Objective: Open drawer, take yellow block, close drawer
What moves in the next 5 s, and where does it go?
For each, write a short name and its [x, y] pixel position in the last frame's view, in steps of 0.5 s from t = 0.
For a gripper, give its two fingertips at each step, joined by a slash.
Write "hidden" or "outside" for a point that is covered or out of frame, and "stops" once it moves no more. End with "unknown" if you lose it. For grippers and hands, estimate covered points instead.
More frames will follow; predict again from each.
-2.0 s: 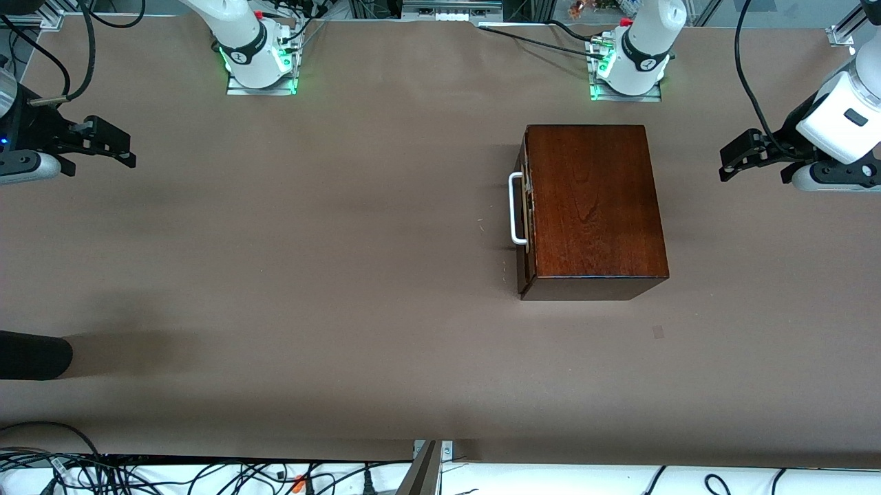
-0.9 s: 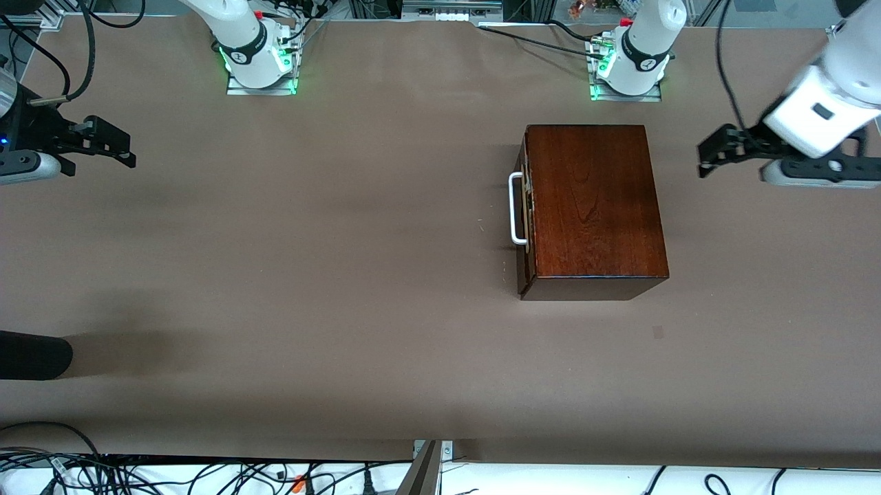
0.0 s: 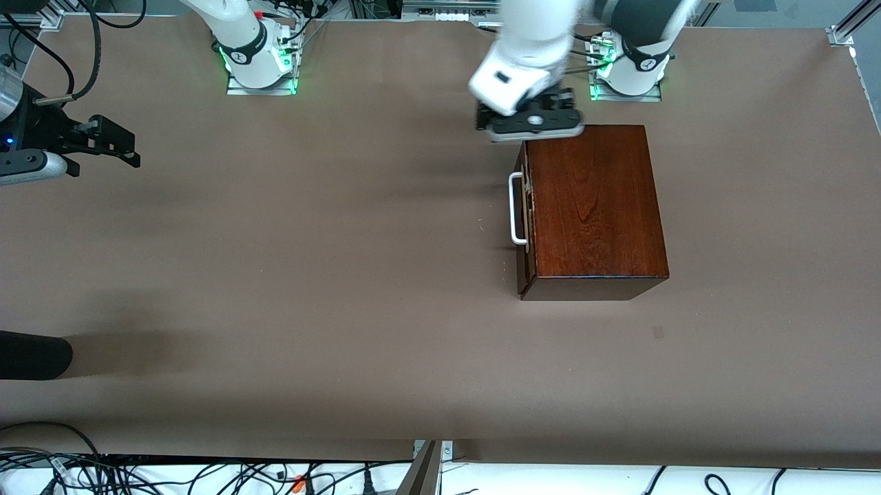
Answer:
wooden drawer with white handle: [582, 210] [582, 210] [582, 210] [582, 210] [582, 210] [582, 210] [574, 210] [565, 210] [554, 210] [541, 210] [529, 210]
yellow block: hidden hidden hidden hidden hidden hidden hidden hidden [517, 194] [504, 194] [492, 194]
robot's left gripper: [495, 137]/[546, 134] [462, 166]/[507, 162] [469, 189]/[510, 186] [477, 201]/[516, 200] [480, 211]/[518, 208] [478, 212]/[516, 209] [472, 211]/[510, 208] [457, 210]/[494, 208] [447, 211]/[484, 208] [433, 209]/[470, 206] [422, 209]/[459, 206]

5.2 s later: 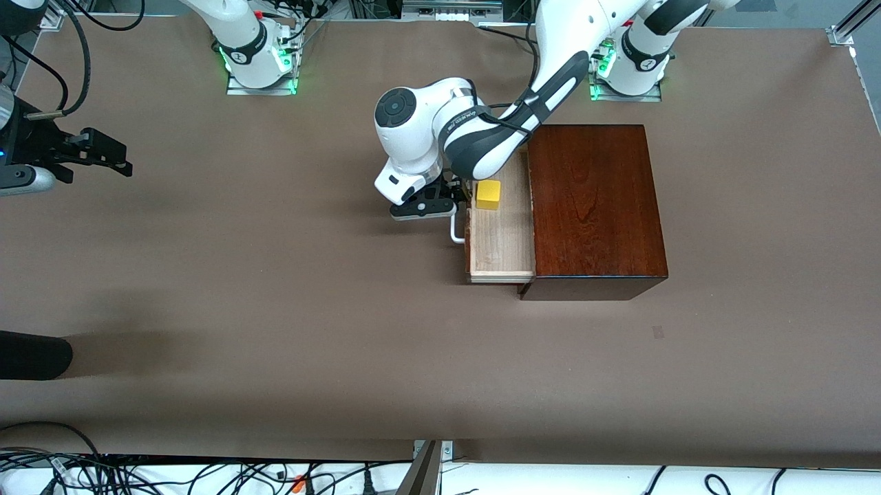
robot's left gripper: [417, 209]/[455, 206] [409, 208]/[446, 205] [410, 198]/[451, 193] [494, 205]/[543, 197] [590, 249]/[638, 239] [656, 263]/[703, 258] [698, 226]/[750, 226] [721, 177]/[778, 179] [726, 170]/[783, 174] [723, 170]/[780, 175] [730, 171]/[788, 176]
robot's right gripper: [74, 177]/[128, 171] [74, 177]/[128, 171] [74, 178]/[128, 172] [83, 188]/[136, 182] [159, 179]/[210, 162] [270, 151]/[314, 121] [404, 167]/[429, 130] [460, 191]/[473, 154] [471, 197]/[480, 163] [470, 207]/[477, 173] [470, 207]/[475, 181]

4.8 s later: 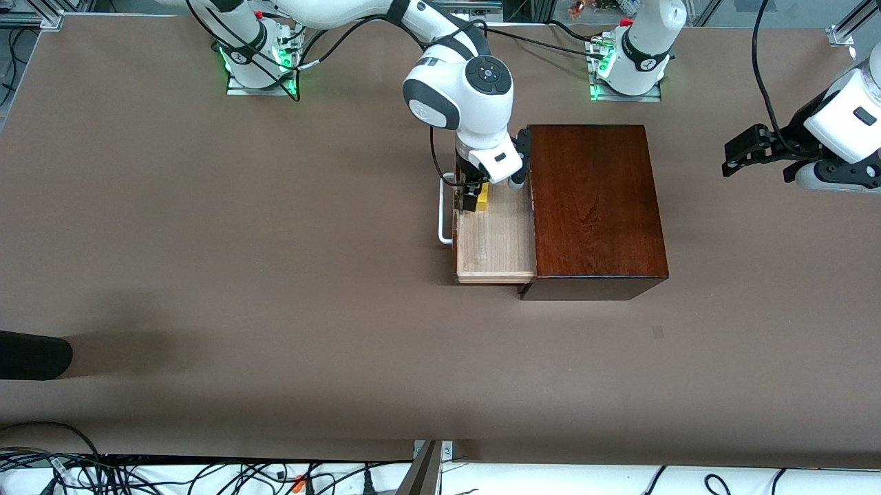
yellow block: [475, 194] [476, 195] [475, 193] [417, 200] [310, 213] [267, 221] [257, 228] [246, 234] [248, 242] [254, 251] [256, 254]
robot's left gripper: [726, 171]/[783, 175] [732, 172]/[792, 176] [731, 173]/[790, 177] [729, 173]/[788, 177] [708, 169]/[765, 177] [658, 159]/[715, 174] [548, 152]/[596, 179] [464, 149]/[492, 185] [451, 160]/[453, 200] [439, 166]/[432, 202] [444, 180]/[436, 215]
robot's right gripper: [470, 209]/[477, 176] [472, 205]/[476, 186] [471, 203]/[477, 182] [414, 202]/[428, 179] [287, 222]/[307, 195] [227, 222]/[252, 200] [211, 232]/[235, 215] [222, 234]/[245, 226] [235, 244]/[257, 238] [245, 252]/[265, 250] [219, 258]/[256, 254]

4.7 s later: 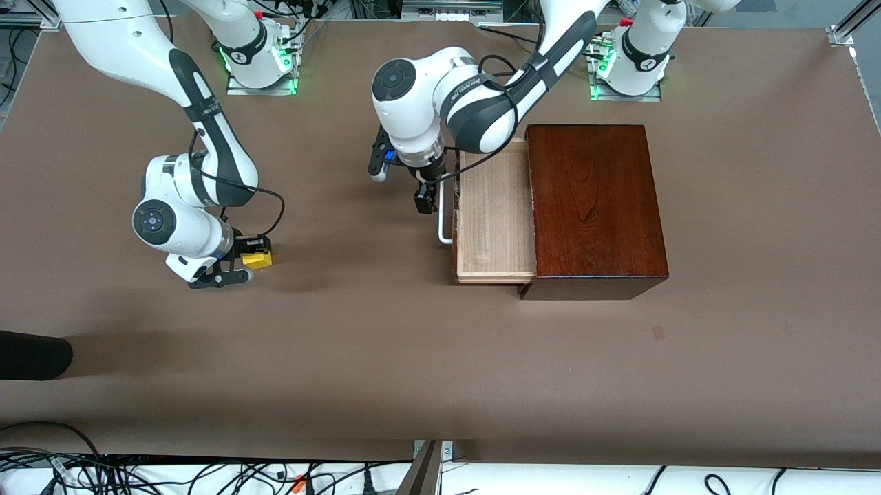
wooden drawer with white handle: [512, 210] [519, 210] [526, 210] [535, 210] [557, 210] [578, 210] stops
robot's left gripper: [441, 174]/[434, 209] [449, 182]/[442, 218] [453, 181]/[446, 216] [482, 186]/[480, 223] [509, 193]/[511, 232] [526, 196]/[530, 235] [520, 197]/[526, 235] [482, 176]/[508, 207] [506, 166]/[551, 190] [601, 180]/[658, 193] [688, 180]/[747, 185]
robot's right gripper: [239, 253]/[264, 250] [197, 262]/[236, 259] [138, 249]/[187, 245] [110, 210]/[163, 205] [99, 204]/[153, 199] [100, 197]/[154, 191] stops

